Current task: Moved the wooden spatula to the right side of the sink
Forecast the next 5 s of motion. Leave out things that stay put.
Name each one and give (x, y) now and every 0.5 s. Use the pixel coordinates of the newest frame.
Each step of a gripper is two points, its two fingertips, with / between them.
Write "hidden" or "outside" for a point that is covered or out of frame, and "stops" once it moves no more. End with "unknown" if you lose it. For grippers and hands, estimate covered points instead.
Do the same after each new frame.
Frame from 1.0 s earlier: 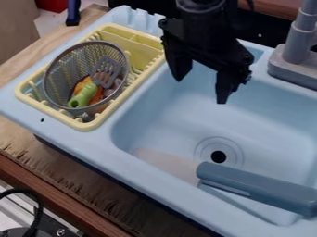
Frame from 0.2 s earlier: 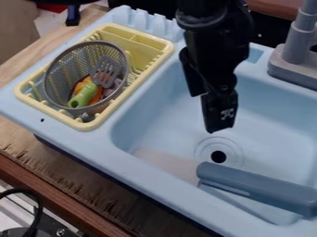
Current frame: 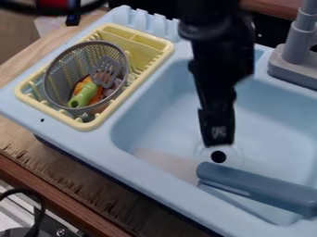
toy knife with blue handle: (228, 182) (228, 182) (228, 182) (230, 180) (231, 178) (233, 132) (219, 65) (197, 38) (180, 34) (168, 31) (177, 29)
black robot gripper: (212, 106)/(218, 145) (238, 138)/(218, 179) (248, 157)/(221, 198) (247, 170)/(230, 201) (246, 182)/(239, 204) (257, 133)/(256, 153) (250, 66)/(253, 84) (225, 40)/(228, 57) (208, 35)/(210, 50) (196, 31)/(198, 45) (203, 31)/(204, 45)

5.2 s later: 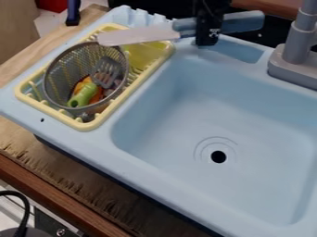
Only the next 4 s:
toy knife with blue handle: (181, 29) (184, 33) (186, 42) (187, 46) (188, 47) (188, 47) (187, 46) stops
black robot gripper: (207, 31)/(207, 45) (208, 35)/(206, 50) (204, 44)/(201, 59) (203, 44)/(200, 60) (205, 38)/(202, 56) (209, 35)/(204, 55) (216, 41)/(210, 65) (223, 47)/(215, 74) (231, 53)/(220, 83)

